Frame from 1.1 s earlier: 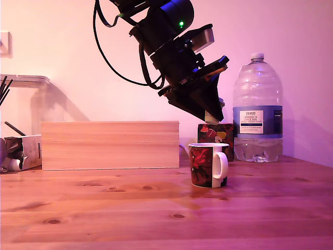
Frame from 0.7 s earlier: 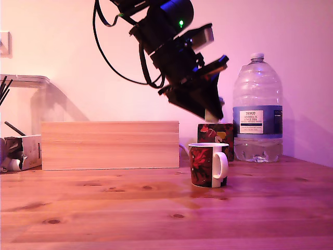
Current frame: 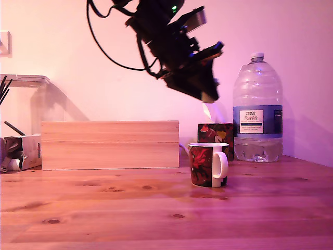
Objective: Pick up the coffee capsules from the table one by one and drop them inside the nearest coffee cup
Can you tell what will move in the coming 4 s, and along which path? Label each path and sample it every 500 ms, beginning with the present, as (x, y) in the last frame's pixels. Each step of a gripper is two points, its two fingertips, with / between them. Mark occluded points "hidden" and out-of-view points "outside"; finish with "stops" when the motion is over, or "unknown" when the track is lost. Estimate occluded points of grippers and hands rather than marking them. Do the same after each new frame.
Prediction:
white coffee capsule: (210, 92) (205, 103) (204, 112) (203, 126) hidden hidden hidden hidden hidden
black robot gripper: (207, 102)/(217, 100) (201, 111)/(211, 109) (200, 120)/(211, 119) (198, 132)/(213, 132) (198, 131)/(223, 129) (204, 126)/(222, 125) (206, 78)/(216, 78) (169, 51)/(173, 51) (91, 49)/(94, 49)

